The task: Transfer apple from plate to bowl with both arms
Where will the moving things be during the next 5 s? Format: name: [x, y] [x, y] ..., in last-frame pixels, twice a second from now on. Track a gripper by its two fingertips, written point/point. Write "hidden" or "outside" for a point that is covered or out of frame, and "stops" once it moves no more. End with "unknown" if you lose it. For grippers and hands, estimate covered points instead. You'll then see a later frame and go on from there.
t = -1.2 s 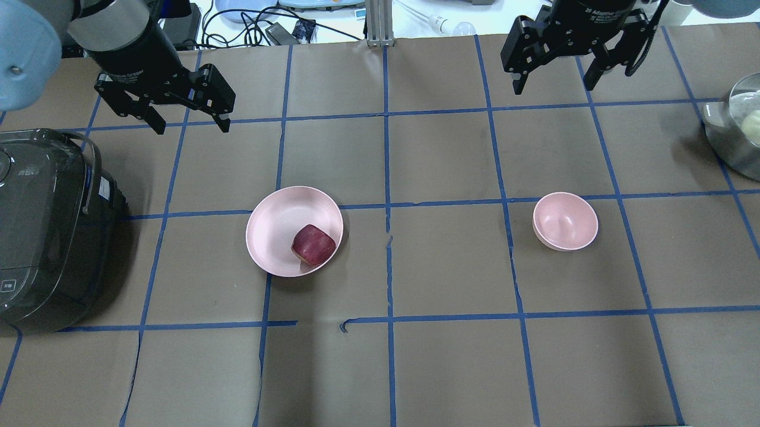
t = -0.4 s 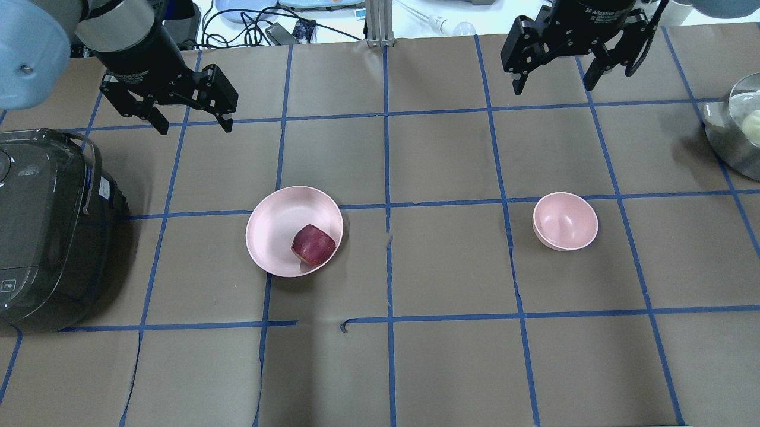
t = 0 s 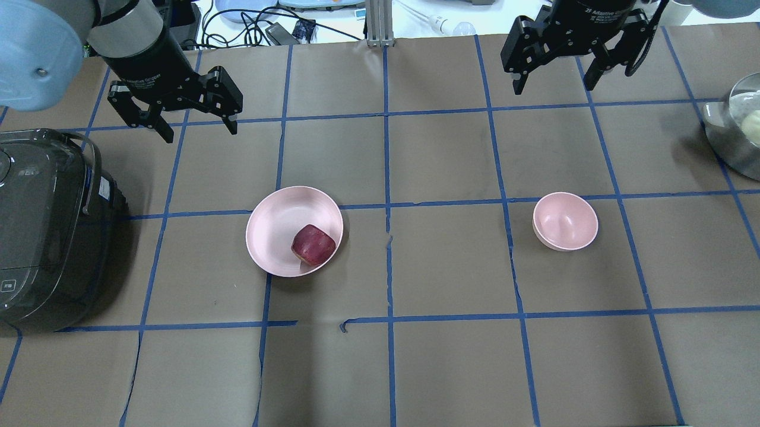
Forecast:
dark red apple: [313, 246] [313, 246] [313, 246] [313, 246] [313, 246] [313, 246] [314, 243] [312, 230] [300, 198] [286, 172] [292, 166]
small pink bowl: [565, 222] [565, 222] [565, 222] [565, 222] [565, 222] [565, 222] [564, 221] [553, 213] [507, 200] [458, 215] [461, 215]
robot's left gripper: [175, 140]/[233, 131] [214, 179]/[263, 153] [261, 224]/[297, 191] [280, 248]/[311, 214] [289, 253]/[319, 219] [292, 255]/[321, 222] [299, 257]/[324, 228] [298, 241]/[321, 219] [285, 201]/[315, 184] [266, 174]/[301, 165] [255, 162]/[290, 159]
robot's right gripper: [520, 87]/[585, 85] [519, 87]/[584, 86] [519, 87]/[583, 86] [525, 89]/[590, 88] [579, 122]/[639, 123] [582, 182]/[630, 183] [576, 217]/[605, 218] [585, 215]/[587, 215] [528, 195]/[530, 196] [481, 217]/[484, 218] [491, 193]/[511, 194]

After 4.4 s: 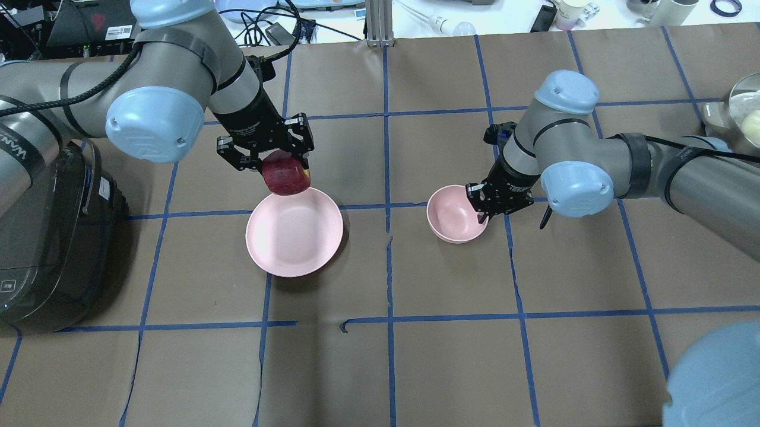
dark red apple: [285, 173] [291, 167] [297, 160] [358, 171] [412, 186] [432, 194] [448, 200] [464, 207] [466, 211] [465, 214] [460, 215]
robot's left gripper: [270, 176]/[305, 166] [256, 164]/[291, 160] [281, 159]/[315, 157] [345, 170]/[381, 168] [398, 186]/[433, 178] [428, 189]/[460, 177] [444, 198]/[475, 185] [448, 208]/[478, 195] [442, 207]/[473, 195] [434, 201]/[476, 185] [401, 182]/[446, 168]
robot's right gripper: [485, 213]/[487, 213] [486, 204]/[500, 205] [508, 150]/[558, 150] [539, 123]/[602, 121] [540, 104]/[605, 102] [539, 98]/[604, 97] [540, 98]/[604, 97] [540, 99]/[605, 97] [540, 100]/[604, 98] [540, 97]/[604, 95] [540, 87]/[604, 86]

